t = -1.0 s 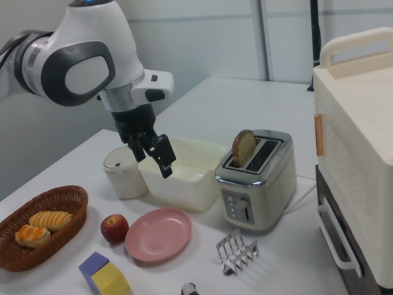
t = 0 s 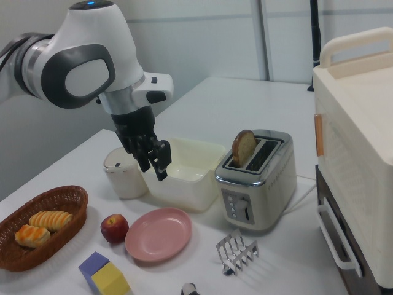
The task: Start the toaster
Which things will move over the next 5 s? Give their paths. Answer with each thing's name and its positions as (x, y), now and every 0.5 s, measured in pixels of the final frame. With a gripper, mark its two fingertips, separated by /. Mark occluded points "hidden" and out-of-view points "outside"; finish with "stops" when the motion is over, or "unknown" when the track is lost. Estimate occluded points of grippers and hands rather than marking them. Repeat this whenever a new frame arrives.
toaster lever: (242, 204) (242, 204) (242, 204) (242, 205) (242, 205) (243, 209) (244, 215) (244, 219) (245, 219) (244, 214) (244, 210)
slice of bread: (244, 150) (244, 150) (244, 150) (244, 150) (244, 150) (245, 154) (246, 159) (247, 163) (247, 163) (246, 158) (245, 155)
gripper: (165, 178)/(148, 170) (174, 172)/(174, 172) (230, 193)/(229, 193) (240, 199)/(240, 199) (242, 204)/(242, 204) (244, 205)/(243, 205) (245, 212)/(245, 212) (248, 219)/(248, 219) (250, 220)/(249, 220) (258, 222)/(236, 213) (220, 176)/(193, 168)

